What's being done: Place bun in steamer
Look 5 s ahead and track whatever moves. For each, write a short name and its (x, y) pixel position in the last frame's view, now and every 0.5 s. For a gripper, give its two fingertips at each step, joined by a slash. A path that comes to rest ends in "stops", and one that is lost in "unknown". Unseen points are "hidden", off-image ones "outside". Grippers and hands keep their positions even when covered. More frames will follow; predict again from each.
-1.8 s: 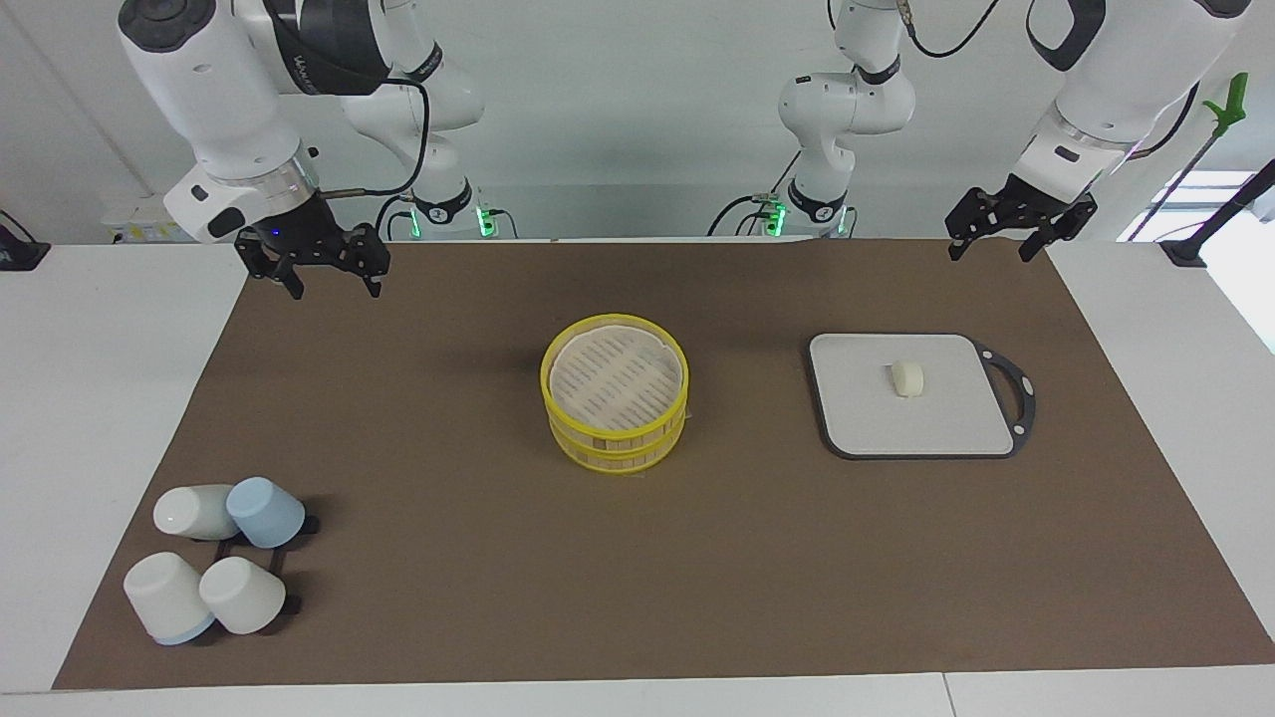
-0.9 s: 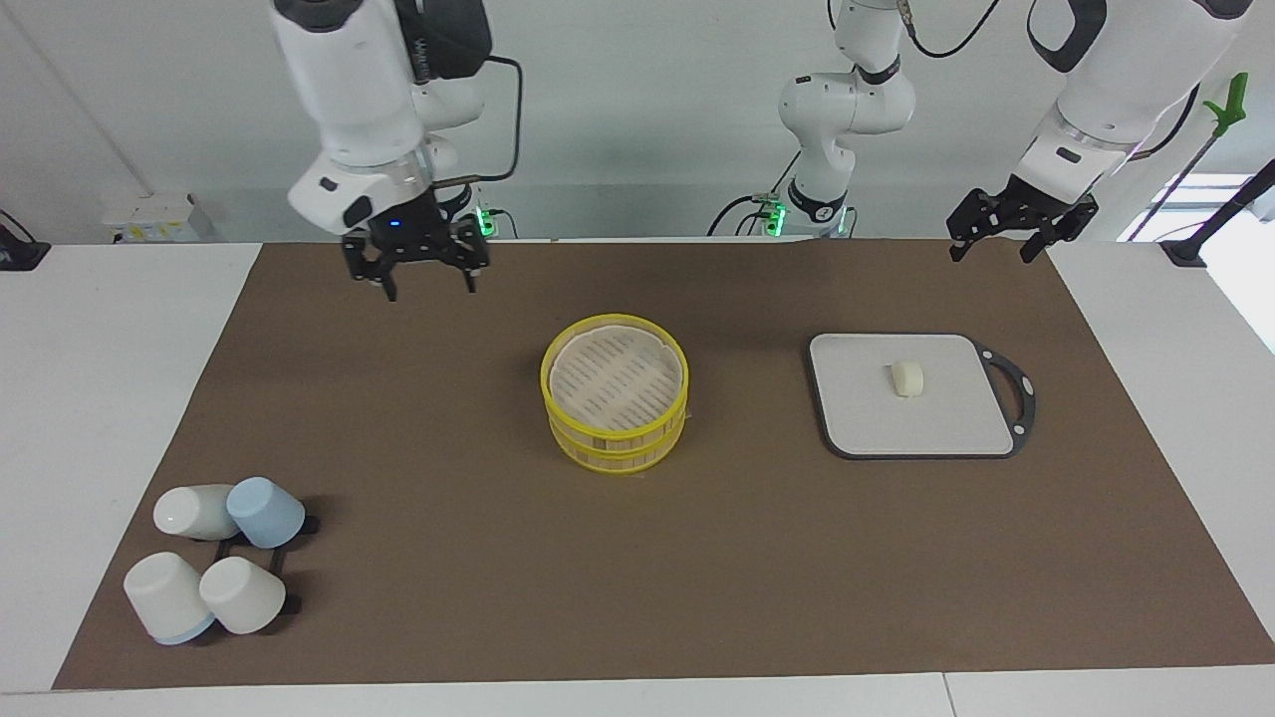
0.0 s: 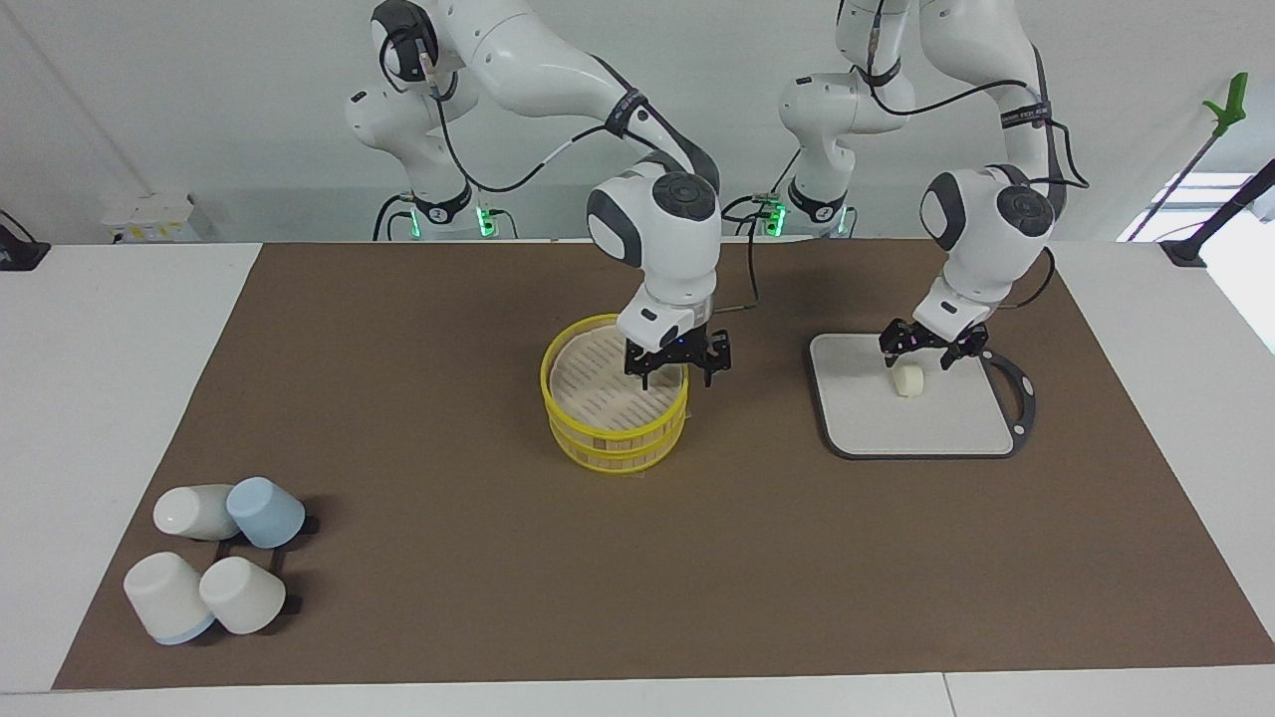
yellow-rimmed steamer lid: (616, 378) (607, 379) (493, 383) (350, 391) (251, 396) (255, 394) (291, 395) (437, 393) (596, 390) (604, 388) (609, 384)
small white bun: (906, 376) (907, 377) (909, 378) (754, 369) (638, 370) (625, 388) (624, 392) hidden hidden hidden hidden
robot's left gripper: (888, 369)/(939, 371) (884, 375)/(930, 377) (902, 376)/(913, 376) (801, 365)/(814, 362) (617, 376)/(630, 374) (606, 395)/(629, 391) (639, 379)/(690, 363) (880, 328)/(937, 317) (955, 284)/(1018, 281) (963, 263)/(1027, 260) (962, 263)/(1026, 261)
robot's right gripper: (648, 387)/(704, 384) (664, 379)/(688, 378) (575, 377)/(582, 376) (395, 350)/(402, 348) (341, 373)/(348, 371) (347, 368)/(354, 366) (357, 368)/(364, 366) (568, 361)/(574, 359) (664, 378)/(670, 377) (671, 379)/(677, 377) (677, 380)/(683, 379)

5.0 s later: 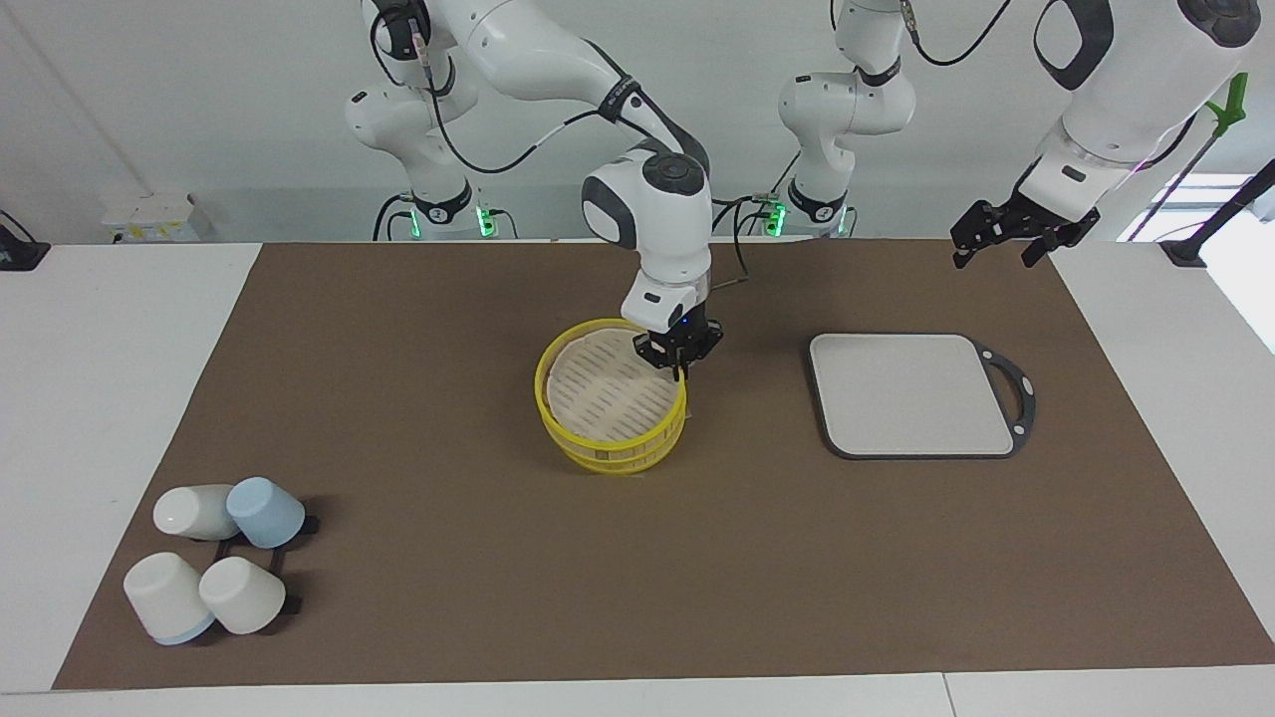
robot's right gripper: (677, 380)/(683, 379) (682, 374)/(688, 372) (671, 376)/(695, 371) (548, 383)/(613, 381) (352, 333)/(424, 330) (327, 319)/(399, 316) (313, 296)/(386, 291) (274, 299)/(347, 299) (282, 302)/(355, 300) (288, 302)/(361, 300) (295, 302)/(369, 299)

